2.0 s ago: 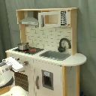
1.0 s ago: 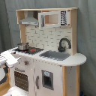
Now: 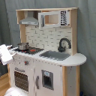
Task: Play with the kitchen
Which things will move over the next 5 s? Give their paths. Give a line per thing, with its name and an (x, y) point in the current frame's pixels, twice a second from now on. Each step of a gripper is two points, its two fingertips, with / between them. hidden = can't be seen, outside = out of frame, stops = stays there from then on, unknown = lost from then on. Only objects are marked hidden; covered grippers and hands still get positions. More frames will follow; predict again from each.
gripper: (13, 47)/(16, 52) (11, 43)/(14, 49) (10, 39)/(13, 47) (11, 36)/(14, 44) (13, 31)/(16, 41) (16, 28)/(19, 38) (19, 24)/(23, 35) (25, 23)/(29, 34) (32, 20)/(35, 31) (39, 23)/(40, 29) (43, 26)/(43, 26)

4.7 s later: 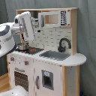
white toy microwave door: (54, 19) (54, 19) (54, 19) (53, 19) (52, 19) (52, 19) (53, 18) (54, 18) (55, 18) (56, 17) (56, 17)
gripper: (39, 26)/(39, 26) (44, 26)/(44, 26) (47, 27)/(47, 27) (47, 25)/(47, 25) (45, 24)/(45, 24) (43, 23)/(43, 23) (43, 22)/(43, 22) (43, 22)/(43, 22) (42, 21)/(42, 21) (43, 20)/(43, 20) (40, 18)/(40, 18)

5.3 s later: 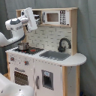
gripper: (39, 17)/(39, 17) (37, 12)/(39, 21) (30, 11)/(33, 20) (21, 15)/(25, 23) (17, 18)/(21, 26) (10, 24)/(15, 30) (6, 33)/(12, 38) (5, 41)/(11, 46) (5, 45)/(11, 50) (6, 51)/(12, 56) (8, 55)/(14, 60)

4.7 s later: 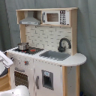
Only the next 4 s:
gripper: (6, 52)/(12, 57) (9, 56)/(14, 61) (9, 56)/(14, 61) (11, 58)/(13, 60) (12, 59)/(12, 59) stops

